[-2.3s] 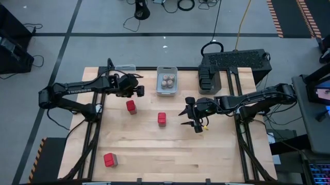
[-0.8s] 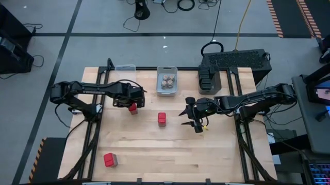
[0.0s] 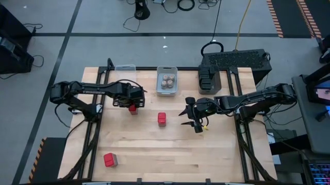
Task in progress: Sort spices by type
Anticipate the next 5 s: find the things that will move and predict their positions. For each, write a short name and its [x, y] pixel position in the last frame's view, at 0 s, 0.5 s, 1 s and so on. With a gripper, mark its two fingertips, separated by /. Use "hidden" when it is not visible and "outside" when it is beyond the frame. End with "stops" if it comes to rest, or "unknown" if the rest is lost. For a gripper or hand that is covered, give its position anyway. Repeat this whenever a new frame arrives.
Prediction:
red-lidded spice tin: [133, 107] [135, 100] [136, 90] [126, 76] [122, 73] [121, 75] [122, 75] [122, 76] [121, 76] hidden [121, 76]
robot's left gripper: [129, 106]/[136, 106] [131, 103]/[138, 104] [133, 88]/[140, 89] [120, 73]/[127, 74] [118, 69]/[125, 70] [118, 72]/[125, 73] [119, 74]/[125, 74] [116, 74]/[124, 75] [115, 67]/[124, 69] [124, 74]/[132, 79] [139, 94]/[143, 102]

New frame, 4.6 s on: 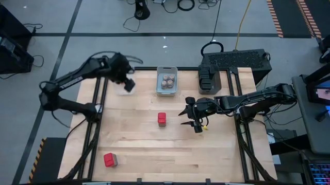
red-lidded spice tin: [162, 119] [162, 119] [162, 119] [162, 119] [162, 119] [162, 119] [162, 119] [162, 119] [161, 119] [157, 117] [152, 115]
robot's left gripper: [127, 79]/[134, 85] [142, 97]/[146, 106] [156, 108]/[162, 115] [155, 108]/[164, 111] [157, 110]/[166, 112] [158, 109]/[167, 112] [163, 106]/[170, 113] [140, 95]/[147, 104] [133, 99]/[140, 107] [136, 100]/[142, 108] [136, 101]/[142, 110]
robot's right gripper: [180, 123]/[179, 116] [180, 123]/[178, 116] [180, 123]/[179, 116] [180, 123]/[179, 116] [180, 123]/[179, 116] [181, 124]/[179, 116] [180, 125]/[178, 117] [175, 129]/[173, 123] [168, 125]/[168, 125] [158, 123]/[158, 123] [153, 123]/[153, 123]

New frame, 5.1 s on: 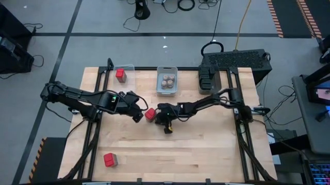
red-lidded spice tin: [151, 115] [151, 115] [151, 114] [151, 114] [151, 114] [150, 114] [150, 113] [148, 108] [136, 84] [127, 70] [127, 73]
robot's left gripper: [135, 102]/[142, 109] [141, 107]/[149, 113] [145, 109]/[153, 115] [146, 109]/[153, 115] [147, 110]/[154, 116] [147, 109]/[154, 115] [148, 111]/[153, 115] [145, 104]/[150, 109] [131, 80]/[137, 85] [122, 64]/[129, 66] [122, 72]/[129, 73]
robot's right gripper: [155, 122]/[155, 122] [167, 120]/[167, 120] [170, 116]/[170, 116] stops

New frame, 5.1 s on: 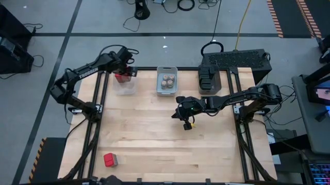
robot's left gripper: [123, 72]/[130, 73] [123, 70]/[130, 71] [124, 72]/[131, 73] [123, 72]/[130, 73] [122, 72]/[130, 73] [120, 71]/[130, 72] [123, 71]/[132, 73] [129, 100]/[134, 107] [118, 122]/[125, 128] [103, 147]/[115, 149] [105, 161]/[117, 162]
robot's right gripper: [172, 117]/[172, 117] [172, 117]/[172, 117] [172, 117]/[172, 117] [172, 117]/[172, 117] [172, 117]/[172, 117] [172, 117]/[172, 117] [172, 117]/[172, 117] [172, 117]/[172, 117] [172, 119]/[172, 119] [171, 120]/[171, 120] [173, 124]/[173, 124]

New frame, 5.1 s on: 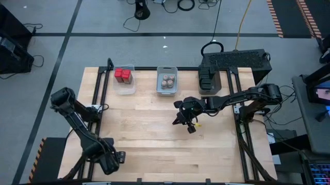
robot's left gripper: [104, 160]/[116, 161] [100, 161]/[112, 162] [102, 160]/[114, 160] [105, 155]/[115, 160] [103, 157]/[114, 159] [112, 164]/[123, 166] [116, 163]/[125, 168] [115, 153]/[118, 165] [115, 150]/[114, 163] [109, 155]/[101, 166] [111, 158]/[103, 169]
robot's right gripper: [173, 124]/[173, 124] [173, 124]/[173, 124] [173, 124]/[173, 124] [173, 124]/[173, 124] [173, 124]/[173, 124] [173, 124]/[173, 124] [174, 127]/[174, 127] [173, 126]/[173, 126] [169, 119]/[169, 119] [169, 116]/[169, 116] [168, 117]/[168, 117]

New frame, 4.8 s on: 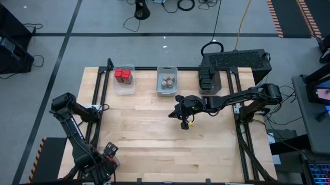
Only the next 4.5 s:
red-lidded spice tin: [113, 161] [113, 161] [113, 161] [113, 161] [113, 161] [113, 161] [113, 162] [113, 162] [117, 143] [124, 110]
robot's left gripper: [111, 157]/[102, 168] [114, 163]/[106, 174] [114, 163]/[106, 175] [115, 159]/[108, 170] [115, 157]/[107, 168] [115, 157]/[107, 166] [116, 156]/[108, 165] [115, 157]/[108, 165] [119, 150]/[114, 158] [119, 110]/[120, 118]

